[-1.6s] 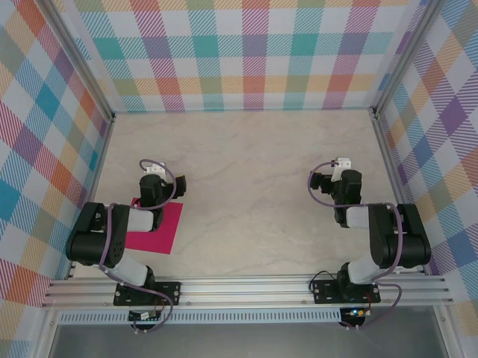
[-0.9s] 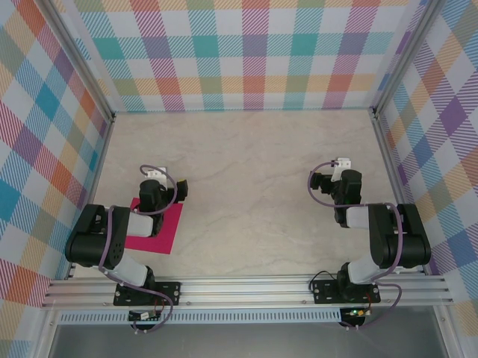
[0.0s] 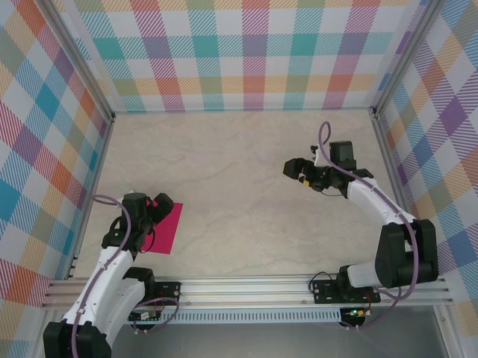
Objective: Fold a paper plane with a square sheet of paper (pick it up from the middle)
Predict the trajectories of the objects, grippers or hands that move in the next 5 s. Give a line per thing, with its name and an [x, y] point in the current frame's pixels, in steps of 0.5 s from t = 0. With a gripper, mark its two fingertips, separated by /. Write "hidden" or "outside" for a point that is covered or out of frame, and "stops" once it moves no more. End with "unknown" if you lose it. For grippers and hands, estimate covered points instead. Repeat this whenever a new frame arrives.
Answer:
red square sheet of paper: [151, 225] [154, 220] [158, 216] [187, 208] [202, 205] [205, 207] [210, 209] [226, 211] [226, 211] [232, 210] [239, 210]
robot's left gripper: [146, 217]/[165, 200] [156, 230]/[173, 212] [161, 228]/[179, 210] [201, 214]/[221, 199] [188, 200]/[208, 183] [158, 217]/[178, 200] [150, 223]/[173, 207] [154, 224]/[178, 210] [153, 222]/[176, 208] [159, 224]/[181, 211] [164, 222]/[185, 209]
robot's right gripper: [283, 170]/[299, 179] [264, 188]/[281, 194] [260, 193]/[277, 199] [259, 195]/[277, 203] [246, 203]/[262, 209] [198, 207]/[216, 209] [204, 218]/[222, 216] [227, 218]/[245, 214] [213, 196]/[231, 196] [226, 195]/[242, 197] [233, 195]/[253, 195]

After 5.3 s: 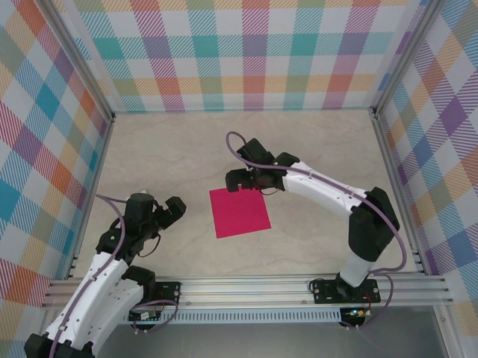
red square sheet of paper: [239, 210] [239, 210] [239, 210] [239, 210] [239, 210] [239, 210] [239, 210] [239, 210] [241, 207] [238, 199] [236, 193]
robot's left gripper: [160, 220]/[180, 204] [158, 218]/[177, 204] [166, 221]/[187, 209] [169, 218]/[190, 207] [169, 218]/[190, 207] [169, 219]/[190, 207] [170, 220]/[190, 208] [170, 220]/[190, 209] [170, 220]/[190, 208] [169, 218]/[190, 206] [176, 217]/[196, 205]
robot's right gripper: [233, 183]/[259, 179] [234, 205]/[259, 202] [228, 207]/[252, 203] [229, 213]/[254, 208] [230, 211]/[255, 205] [227, 211]/[252, 206] [229, 211]/[251, 207] [230, 211]/[250, 207] [236, 210]/[246, 207] [228, 191]/[236, 192] [235, 190]/[243, 195]

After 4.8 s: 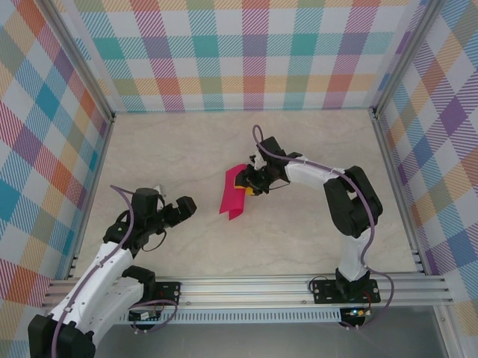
red square sheet of paper: [234, 191] [240, 197] [245, 200] stops
robot's left gripper: [173, 216]/[193, 205] [182, 216]/[202, 205] [200, 210]/[216, 205] [205, 205]/[220, 201] [205, 204]/[219, 199] [206, 203]/[219, 198] [208, 204]/[220, 200] [213, 204]/[223, 200] [231, 201]/[231, 201] [239, 200]/[239, 200] [239, 202]/[239, 202]
robot's right gripper: [234, 187]/[240, 191] [241, 195]/[253, 202] [252, 199]/[266, 204] stops

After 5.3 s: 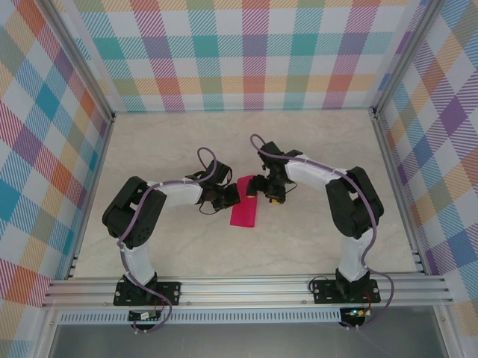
robot's right gripper: [251, 196]/[269, 201] [250, 198]/[250, 198] [253, 204]/[253, 204] [255, 208]/[255, 208] [251, 208]/[251, 208] [252, 212]/[252, 212] [250, 223]/[250, 223] [249, 223]/[249, 223] [250, 225]/[250, 225] [251, 196]/[251, 196] [255, 200]/[255, 200]

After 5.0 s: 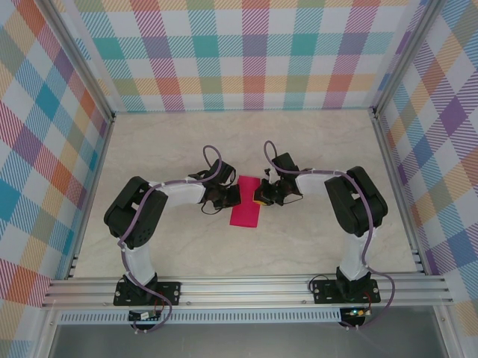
robot's right gripper: [255, 200]/[255, 200] [254, 201]/[254, 201] [255, 190]/[255, 190] [257, 191]/[257, 191] [256, 187]/[256, 187] [256, 179]/[256, 179] [258, 182]/[258, 182] [256, 180]/[256, 180] [257, 181]/[257, 181] [259, 181]/[259, 181] [260, 179]/[260, 179]

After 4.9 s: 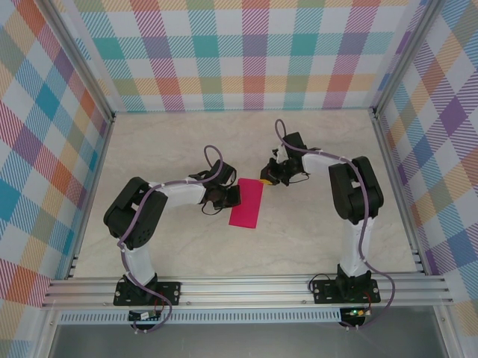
red square sheet of paper: [246, 203] [246, 203] [246, 203] [246, 203] [246, 203] [246, 203] [245, 204] [244, 204] [241, 210] stops
robot's left gripper: [238, 203]/[238, 203] [238, 203]/[238, 203] [237, 203]/[238, 203] [237, 203]/[237, 203] [237, 204]/[237, 204] [237, 204]/[237, 204] [237, 204]/[237, 204] [236, 204]/[236, 204] [233, 211]/[233, 211] [225, 214]/[229, 213] [219, 213]/[230, 207]
robot's right gripper: [260, 180]/[260, 180] [255, 205]/[255, 205] [253, 212]/[253, 212] [250, 218]/[250, 218] [252, 227]/[252, 227] [251, 224]/[251, 224] [254, 194]/[254, 194] [255, 189]/[255, 189] [255, 183]/[255, 183] [253, 187]/[256, 188] [246, 210]/[252, 212]

